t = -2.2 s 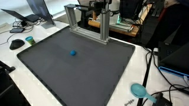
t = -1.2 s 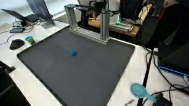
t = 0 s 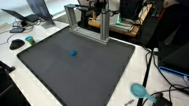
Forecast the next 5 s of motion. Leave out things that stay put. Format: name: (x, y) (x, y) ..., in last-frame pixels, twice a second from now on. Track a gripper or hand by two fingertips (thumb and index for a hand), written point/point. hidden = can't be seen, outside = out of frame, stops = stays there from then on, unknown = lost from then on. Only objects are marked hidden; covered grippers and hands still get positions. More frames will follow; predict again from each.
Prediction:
wooden roller: (95, 21) (95, 21) (95, 21) (95, 21) (95, 21) (95, 21) (94, 21) (89, 19) (80, 21) (79, 25) (78, 28)
gripper: (88, 0)/(97, 3) (88, 2)/(97, 5) (88, 3)/(98, 6) (88, 4)/(98, 6) (89, 4)/(98, 6) (91, 6)/(96, 7) (91, 6)/(96, 7) (87, 2)/(91, 3) (77, 2)/(81, 4) (72, 8)/(75, 10) (72, 9)/(76, 11)

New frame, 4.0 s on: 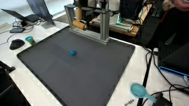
wooden roller: (80, 21) (79, 25) (78, 28) (76, 34) (75, 40) (72, 45) (71, 47) (71, 47) (71, 48) stops
operator's hand: (187, 5)/(184, 10) outside outside outside outside outside (188, 2)/(184, 5) (187, 4)/(183, 8) (186, 6)/(181, 11) (184, 8)/(180, 14) (184, 10)/(179, 16)
gripper: (77, 2)/(81, 4) (72, 8)/(75, 10) (72, 9)/(76, 11) (74, 18)/(78, 19) (70, 26)/(74, 28) (68, 31)/(72, 33) (68, 33)/(71, 36) (67, 34)/(71, 36) (68, 34)/(71, 37) stops

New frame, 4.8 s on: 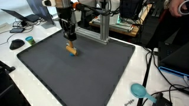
operator's hand: (184, 9)/(179, 16) (183, 10)/(179, 17) (183, 11)/(179, 18) (183, 11)/(178, 19) (183, 11)/(178, 19) (182, 12)/(177, 20) (182, 12)/(176, 20) (182, 13)/(177, 20) (182, 13)/(177, 21) stops

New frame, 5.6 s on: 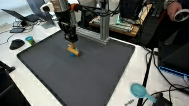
wooden roller: (74, 49) (74, 49) (75, 49) (75, 49) (82, 44) (83, 42) (80, 40) (78, 39) (70, 41) (71, 40) (70, 42)
blue play dough: (73, 54) (73, 53) (74, 53) (75, 52) (74, 53) (77, 53) (80, 53) (82, 53) (74, 53) stops
operator's hand: (181, 14)/(175, 21) (181, 14)/(175, 21) (180, 14)/(175, 21) (181, 14)/(175, 21) (183, 10)/(177, 17) outside outside outside outside outside outside
gripper: (69, 37)/(73, 39) (69, 37)/(73, 39) (69, 37)/(74, 39) (70, 37)/(74, 39) (76, 35)/(80, 36) (80, 32)/(84, 34) (73, 27)/(78, 28) (62, 25)/(69, 25) (64, 27)/(71, 27) (64, 25)/(72, 24) (64, 29)/(71, 28)

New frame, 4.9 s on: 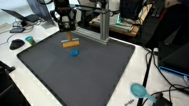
wooden roller: (70, 42) (71, 45) (72, 49) (72, 49) stops
operator's hand: outside outside (188, 1)/(185, 4) (188, 3)/(184, 7) (187, 5)/(183, 10) (187, 6)/(183, 11) (187, 6)/(183, 11) (186, 6)/(181, 11) (184, 6)/(178, 10) (183, 6)/(177, 10) (182, 7)/(176, 11)
gripper: (64, 28)/(71, 28) (66, 35)/(72, 33) (67, 38)/(73, 37) (67, 39)/(73, 37) stops

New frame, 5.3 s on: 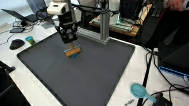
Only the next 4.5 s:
wooden roller: (73, 50) (72, 50) (73, 50) (74, 50) (74, 51) (75, 51) (73, 46) (66, 38) (67, 37) (71, 37)
operator's hand: (181, 7)/(175, 11) (181, 8)/(175, 11) (184, 7)/(180, 10) (188, 5)/(186, 9) (188, 6)/(186, 9) (188, 5)/(187, 7) outside outside outside outside
gripper: (67, 40)/(73, 38) (67, 40)/(73, 37) (67, 39)/(73, 37) (69, 41)/(75, 38) (70, 41)/(76, 39) (71, 41)/(76, 39) (67, 36)/(74, 34) (56, 20)/(65, 20) (59, 20)/(67, 20) (65, 18)/(71, 21)

